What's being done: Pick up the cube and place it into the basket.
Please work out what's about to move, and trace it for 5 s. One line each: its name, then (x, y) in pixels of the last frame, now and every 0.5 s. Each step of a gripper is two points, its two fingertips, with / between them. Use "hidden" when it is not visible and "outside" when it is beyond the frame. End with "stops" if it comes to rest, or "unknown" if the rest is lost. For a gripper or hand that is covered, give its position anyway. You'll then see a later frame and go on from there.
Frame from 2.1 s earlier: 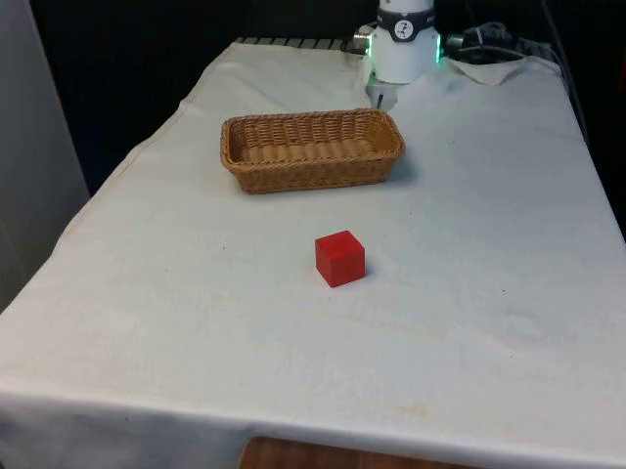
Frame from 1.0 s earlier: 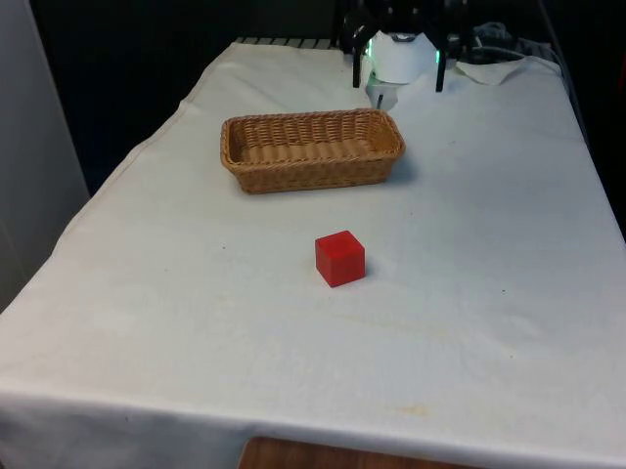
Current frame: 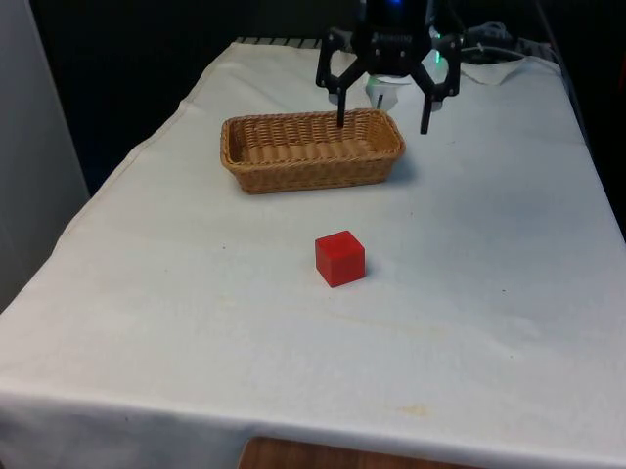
robot gripper: (340, 127)/(424, 133) (332, 155)/(414, 160) (330, 174)/(408, 176) (323, 198)/(397, 196) (316, 222)/(386, 216) (310, 240)/(378, 231) (305, 254)/(371, 243) (301, 266)/(366, 252) (304, 267)/(365, 254) (310, 270)/(359, 257) (315, 263)/(354, 251)

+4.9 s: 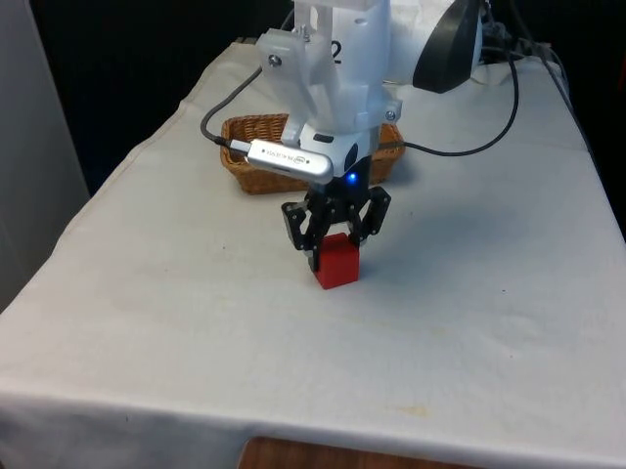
red cube: (335, 261) (333, 228) (330, 181) (329, 143) (326, 118) (323, 102) (320, 97) (317, 102) (313, 114) (317, 126) (312, 141)
robot gripper: (315, 270)/(354, 258) (314, 237)/(353, 224) (310, 191)/(350, 177) (308, 151)/(349, 141) (306, 128)/(344, 116) (303, 111)/(340, 99) (302, 107)/(337, 94) (299, 112)/(333, 98) (296, 123)/(329, 110) (300, 135)/(332, 122) (292, 143)/(329, 132)

